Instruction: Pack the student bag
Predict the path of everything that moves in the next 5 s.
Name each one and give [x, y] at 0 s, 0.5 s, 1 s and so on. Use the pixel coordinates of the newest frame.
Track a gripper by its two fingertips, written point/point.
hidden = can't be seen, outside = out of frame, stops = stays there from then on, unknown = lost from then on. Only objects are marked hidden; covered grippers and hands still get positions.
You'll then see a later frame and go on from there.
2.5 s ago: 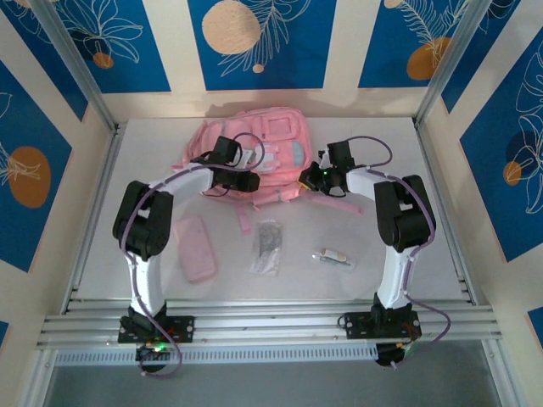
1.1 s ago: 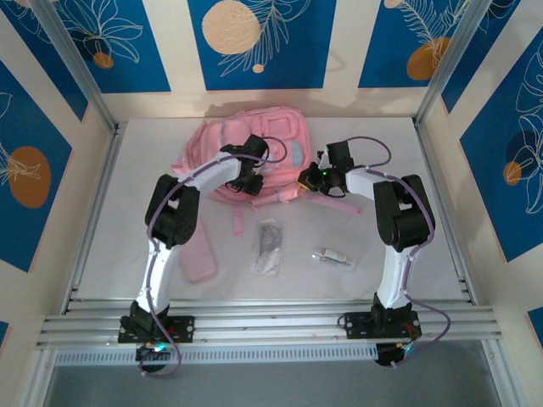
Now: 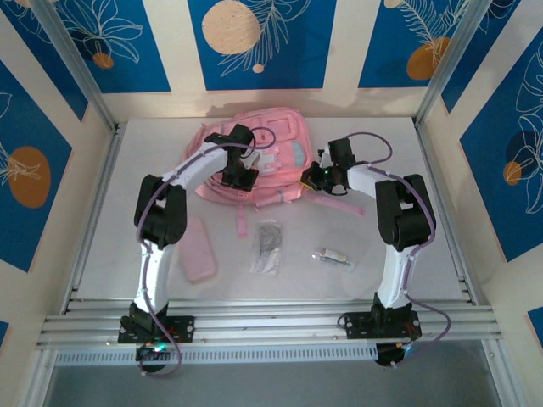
pink backpack: [250, 157] [256, 156] [262, 157] [265, 157] [267, 158] [265, 157] [263, 157] [264, 158] [269, 157] [273, 162] [277, 160]
small light blue eraser: hidden hidden [372, 183] [372, 183] [372, 183] [372, 183] [372, 183] hidden hidden [368, 184] [362, 173]
robot's left gripper: [247, 190]/[247, 190] [229, 192]/[229, 192] [248, 192]/[248, 192] [261, 190]/[261, 190] [262, 190]/[262, 190] [236, 189]/[236, 189] [229, 188]/[229, 188] [233, 190]/[233, 190] [230, 182]/[230, 182] [246, 192]/[246, 192] [261, 198]/[261, 198]
robot's right gripper: [301, 181]/[302, 181] [311, 175]/[312, 175] [321, 162]/[329, 169] [288, 178]/[295, 187] [277, 183]/[278, 185] [293, 183]/[293, 184] [286, 177]/[293, 186] [275, 179]/[277, 181] [291, 173]/[291, 173] [301, 170]/[301, 170] [312, 159]/[326, 171]

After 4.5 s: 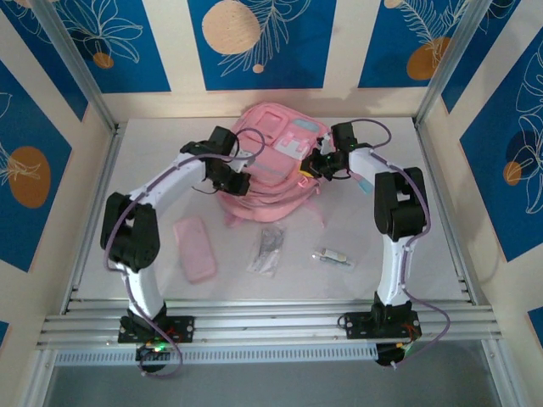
small light blue eraser: [368, 184] [362, 173] [362, 173] [362, 173] [362, 173] [362, 173] [361, 172] [360, 171] hidden [336, 134] [335, 133]
robot's left gripper: [245, 192]/[245, 192] [261, 198]/[261, 198] [258, 194]/[268, 195] [259, 194]/[269, 197] [257, 205]/[265, 207] [263, 201]/[264, 201] [260, 195]/[261, 195] [240, 192]/[240, 192] [250, 193]/[251, 193] [269, 195]/[269, 195] [268, 200]/[268, 201]
robot's right gripper: [301, 170]/[301, 170] [312, 159]/[326, 171] [300, 182]/[317, 193] [300, 187]/[316, 198] [301, 187]/[317, 199] [299, 188]/[314, 201] [280, 198]/[285, 205] [302, 195]/[303, 195] [323, 168]/[327, 172] [323, 175]/[340, 192] [312, 200]/[312, 201]

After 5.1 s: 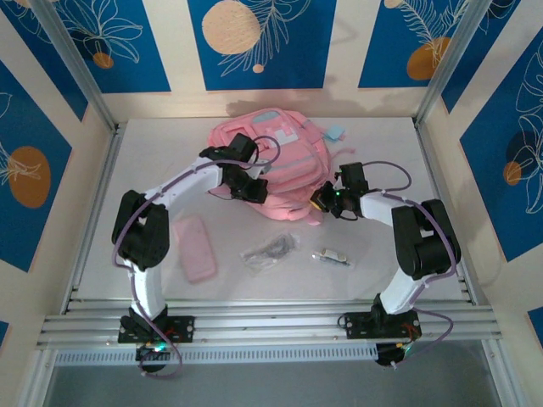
pink backpack: [274, 163] [271, 164] [251, 164] [240, 164] stops
pink pencil case: [195, 248] [195, 248] [195, 248] [195, 248] [195, 248] [195, 248] [195, 248] [201, 236] [210, 216] [221, 202] [231, 198]
small light blue eraser: [335, 132] [332, 132] [316, 129] [309, 128] stops
robot's left gripper: [263, 200]/[263, 200] [228, 192]/[229, 192] [199, 176]/[199, 176] [180, 175]/[209, 177] [195, 182]/[223, 179] [182, 223]/[211, 218] [178, 247]/[208, 239] [181, 250]/[208, 242] [190, 222]/[214, 211] [218, 201]/[237, 186] [217, 201]/[239, 184]
robot's right gripper: [311, 200]/[312, 200] [311, 202]/[312, 202] [279, 203]/[279, 203] [261, 196]/[272, 201] [293, 166]/[314, 177] [307, 172]/[329, 184] [299, 179]/[319, 189] [294, 182]/[315, 192] [264, 195]/[282, 196] [233, 219]/[247, 214] [236, 216]/[240, 215]

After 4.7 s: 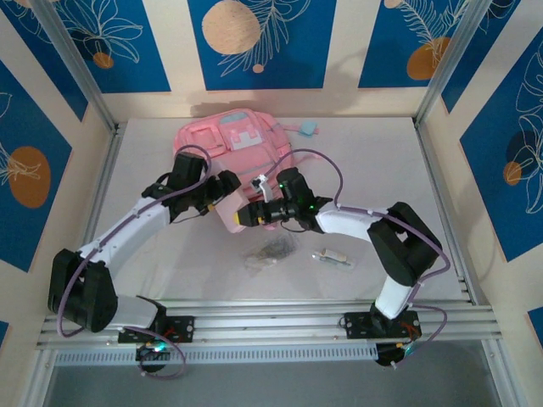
pink pencil case: [227, 198] [233, 198] [278, 188] [323, 179] [323, 178] [316, 179] [278, 182] [242, 165] [235, 161] hidden hidden
robot's left gripper: [219, 201]/[238, 185] [213, 193]/[238, 179] [228, 165]/[250, 167] [252, 172]/[267, 182] [247, 180]/[257, 188] [253, 178]/[253, 178] [243, 148]/[243, 148] [247, 149]/[247, 149] [247, 147]/[247, 147] [244, 143]/[245, 143] [235, 161]/[249, 163]
robot's right gripper: [234, 219]/[242, 216] [243, 215]/[247, 215] [295, 199]/[300, 201] [320, 197]/[325, 200] [321, 196]/[326, 200] [319, 198]/[323, 202] [282, 200]/[286, 202] [241, 176]/[245, 181] [229, 163]/[238, 176] [239, 167]/[256, 184] [256, 180]/[278, 192]

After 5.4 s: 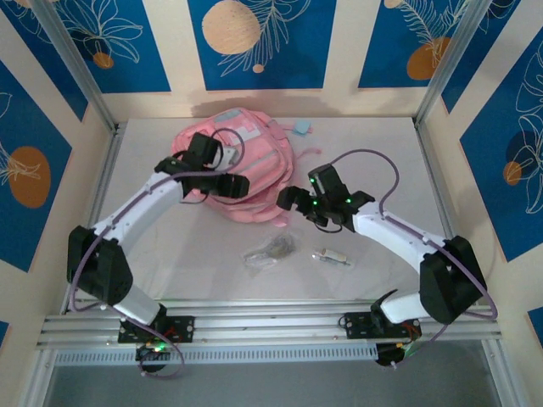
cable in clear plastic bag: [270, 252] [270, 252] [270, 252] [270, 249] [277, 251] [286, 245] [289, 220] [291, 218] [292, 216] [299, 213] [306, 210]
robot's left gripper: [227, 186]/[246, 189] [238, 238]/[255, 244] [254, 242]/[272, 258] [256, 246]/[266, 257] [266, 255]/[267, 256] [275, 252]/[275, 252] [282, 223]/[282, 223] [282, 225]/[284, 225] [259, 198]/[279, 205] [243, 173]/[264, 188] [246, 174]/[264, 191]
robot's right gripper: [281, 202]/[306, 212] [290, 207]/[315, 220] [300, 209]/[322, 224] [318, 207]/[337, 225] [320, 208]/[338, 226] [315, 205]/[334, 220] [305, 201]/[317, 210] [292, 208]/[294, 211] [300, 205]/[301, 206] [314, 203]/[314, 203] [314, 202]/[314, 203]

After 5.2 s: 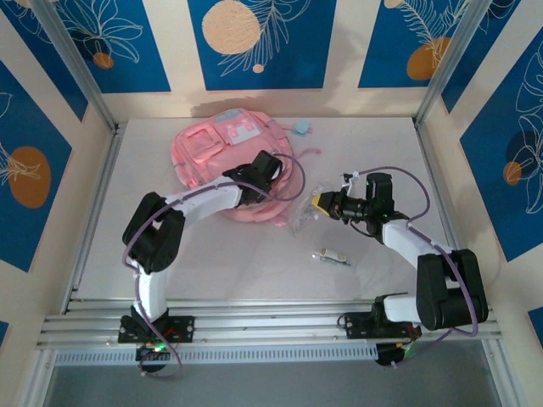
pink backpack: [237, 164] [240, 173] [243, 181] stops
cable in clear plastic bag: [309, 209] [290, 198] [271, 187] hidden hidden hidden hidden hidden hidden hidden hidden
robot's left gripper: [252, 175]/[258, 182] [254, 169]/[254, 170] [261, 182]/[262, 182] [261, 182]/[262, 182] [258, 178]/[259, 178] [248, 180]/[269, 188] [206, 203]/[232, 205] [207, 215]/[221, 216] [203, 211]/[219, 212] [219, 214]/[225, 213] [218, 220]/[218, 220]
robot's right gripper: [313, 201]/[314, 202] [300, 188]/[301, 189] [275, 176]/[275, 177] [252, 175]/[257, 182] [270, 173]/[286, 186] [291, 195]/[311, 202] [287, 199]/[307, 206] [282, 206]/[301, 212] stops

